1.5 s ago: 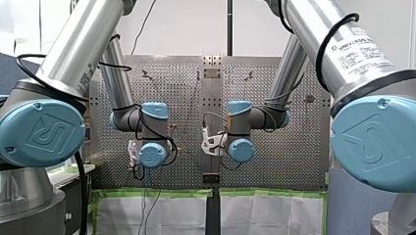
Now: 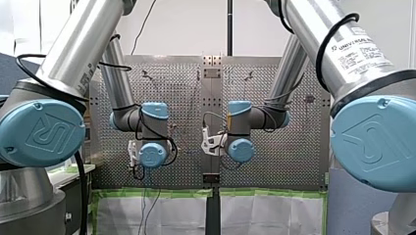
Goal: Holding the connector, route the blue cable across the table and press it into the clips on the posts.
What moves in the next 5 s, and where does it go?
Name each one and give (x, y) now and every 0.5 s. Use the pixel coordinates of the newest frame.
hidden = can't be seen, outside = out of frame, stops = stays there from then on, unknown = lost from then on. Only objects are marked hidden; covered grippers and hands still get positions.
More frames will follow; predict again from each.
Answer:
blue cable with connector: (155, 185) (155, 185) (155, 185) (155, 185) (156, 187) (158, 184) (158, 183) (159, 176) (159, 168) (161, 159) (164, 148)
robot's left gripper: (169, 142) (169, 142) (169, 142) (169, 142) (169, 142) (171, 135) (169, 139) (167, 134) (161, 118) (156, 107) (160, 105)
robot's right gripper: (222, 140) (222, 140) (222, 140) (222, 140) (223, 159) (224, 166) (224, 166) (223, 153) (212, 125) (203, 96) (198, 74)

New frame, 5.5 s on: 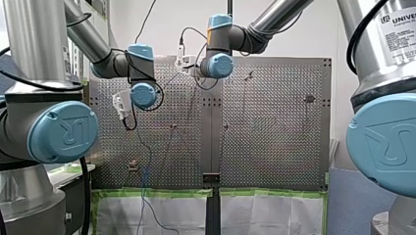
blue cable with connector: (162, 144) (160, 141) (157, 138) (155, 135) stops
robot's left gripper: (150, 94) (142, 87) (137, 80) (135, 76) (132, 73) (130, 75) (128, 74) (130, 73) (133, 81) (133, 82) (130, 84)
robot's right gripper: (191, 70) (187, 68) (183, 60) (176, 62) (174, 60) (174, 66) (175, 64) (177, 64) (181, 64) (188, 67) (185, 64)

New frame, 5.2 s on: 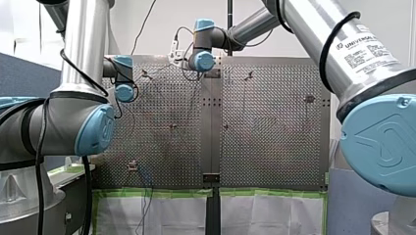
blue cable with connector: (153, 135) (152, 138) (153, 139) (156, 139) (156, 139) (157, 140) (157, 141) (158, 143) (159, 149) (161, 158) (162, 161)
robot's left gripper: (128, 87) (129, 85) (133, 80) (141, 75) (148, 78) (151, 76) (157, 78) (157, 82) (153, 90) (154, 103) (154, 117)
robot's right gripper: (183, 64) (181, 74) (182, 83) (184, 85) (185, 85) (185, 85) (186, 85) (188, 85) (190, 91) (193, 105) (195, 119)

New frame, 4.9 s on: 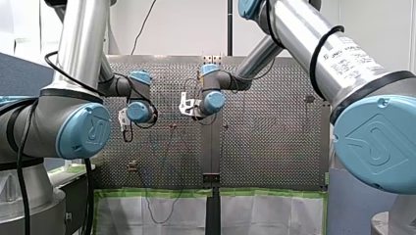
robot's left gripper: (154, 115) (158, 125) (160, 124) (160, 129) (159, 131) (158, 123) (158, 124) (161, 125) (163, 126) (162, 127) (158, 131)
robot's right gripper: (194, 116) (197, 126) (200, 125) (203, 125) (203, 125) (200, 128) (202, 129) (206, 129) (212, 129) stops

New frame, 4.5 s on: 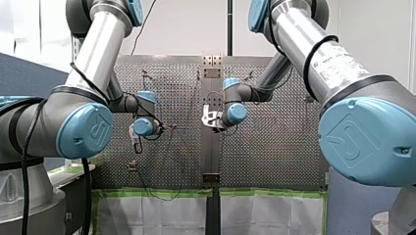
robot's left gripper: (162, 127) (158, 131) (160, 129) (165, 122) (172, 124) (182, 125) (186, 130) (189, 137) (188, 136) (189, 129) (187, 120)
robot's right gripper: (215, 128) (214, 128) (213, 129) (212, 129) (213, 128) (212, 127) (212, 127) (212, 127) (212, 127) (212, 119) (215, 106)

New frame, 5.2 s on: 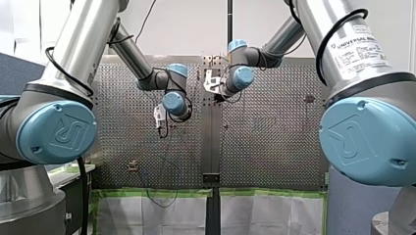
blue cable with connector: (165, 148) (162, 135) (161, 125) (155, 120) stops
robot's left gripper: (187, 114) (186, 94) (184, 70) (185, 74) (186, 78) (186, 76) (185, 79) (185, 81) (187, 76) (189, 66) (201, 59)
robot's right gripper: (216, 99) (216, 76) (218, 62) (220, 71) (222, 72) (225, 71) (227, 73) (229, 73) (231, 74) (232, 72) (233, 69)

